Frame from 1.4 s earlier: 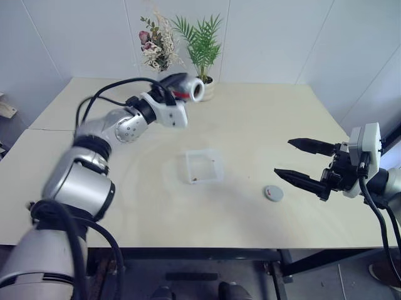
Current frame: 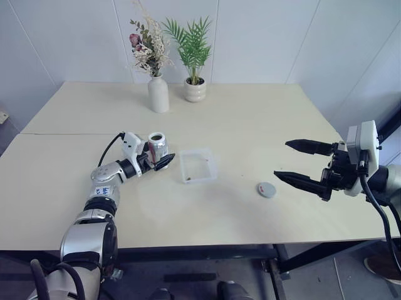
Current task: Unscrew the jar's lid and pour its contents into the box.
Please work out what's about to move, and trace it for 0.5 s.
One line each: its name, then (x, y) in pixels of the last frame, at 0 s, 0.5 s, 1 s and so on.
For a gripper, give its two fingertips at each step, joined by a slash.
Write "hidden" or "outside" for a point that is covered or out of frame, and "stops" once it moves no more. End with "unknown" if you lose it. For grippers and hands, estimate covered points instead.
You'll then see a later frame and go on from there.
left gripper: (175, 154)/(158, 139) (157, 165)/(145, 149)

